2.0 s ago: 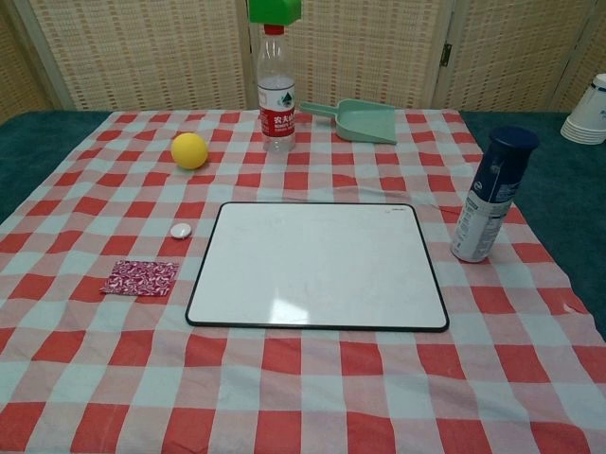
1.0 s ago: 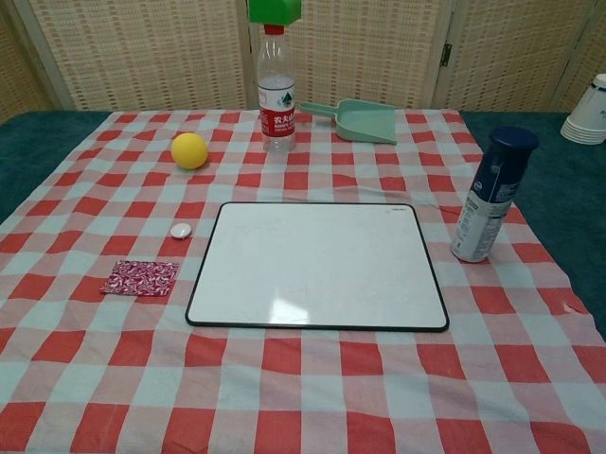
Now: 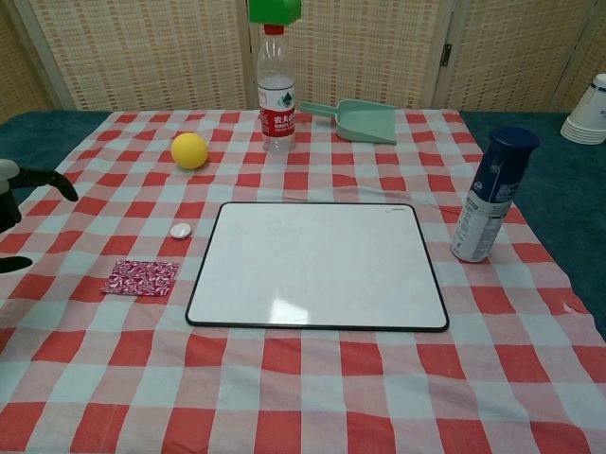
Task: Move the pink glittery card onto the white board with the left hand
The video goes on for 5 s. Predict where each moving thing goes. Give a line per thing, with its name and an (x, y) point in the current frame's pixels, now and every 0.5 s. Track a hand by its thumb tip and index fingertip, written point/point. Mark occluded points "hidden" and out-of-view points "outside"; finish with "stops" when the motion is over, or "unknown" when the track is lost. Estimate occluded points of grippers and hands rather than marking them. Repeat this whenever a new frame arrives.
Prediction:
pink glittery card: (140, 278) (140, 278) (140, 278) (140, 278) (140, 278) (140, 278) (140, 278) (140, 278) (145, 274) (208, 252) (279, 247)
left robot hand: (29, 262)/(75, 199) (81, 275)/(110, 224) (116, 281)/(132, 239) (132, 291)/(149, 247) (142, 293)/(163, 247) (138, 298)/(161, 252) (133, 299)/(154, 258) (134, 297)/(152, 261) (133, 292)/(152, 255) (196, 271)/(216, 234) (269, 265)/(286, 229)

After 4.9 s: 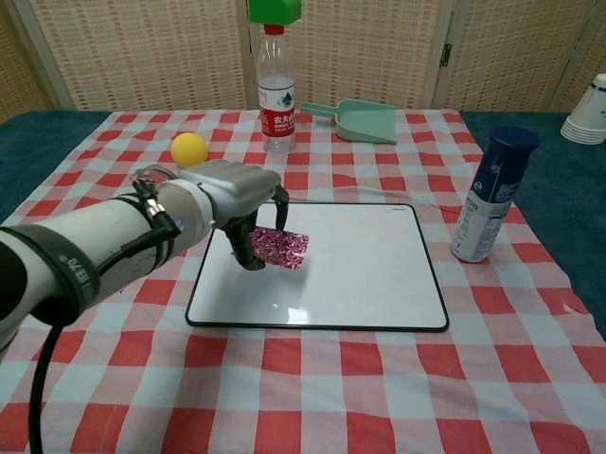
pink glittery card: (273, 247) (305, 247) (305, 250) stops
round white magnet: hidden hidden hidden (181, 231) (181, 231) (181, 231) (181, 231) (181, 231) (181, 231) (182, 226) (243, 215)
left robot hand: (262, 265)/(279, 229) (297, 264)/(312, 230) (249, 243)/(267, 204) (194, 224)/(210, 189) (176, 229)/(190, 199) (176, 238)/(188, 211) (176, 242)/(187, 217) (177, 242)/(188, 219) (178, 239)/(185, 221) (178, 236)/(185, 218) (238, 226)/(247, 204)

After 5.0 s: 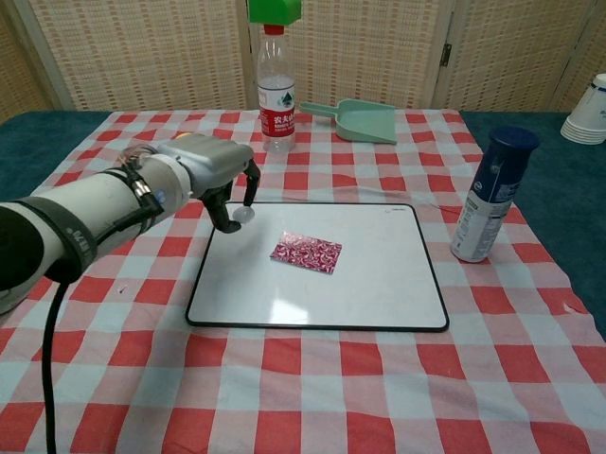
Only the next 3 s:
round white magnet: (243, 215) (308, 243) (319, 244) (318, 242) (315, 248) stops
left robot hand: (238, 226)/(247, 204) (302, 255)/(310, 233) (315, 256)/(322, 234) (314, 254)/(321, 233) (299, 239)/(309, 215) (226, 204)/(231, 175) (85, 202)/(93, 132)

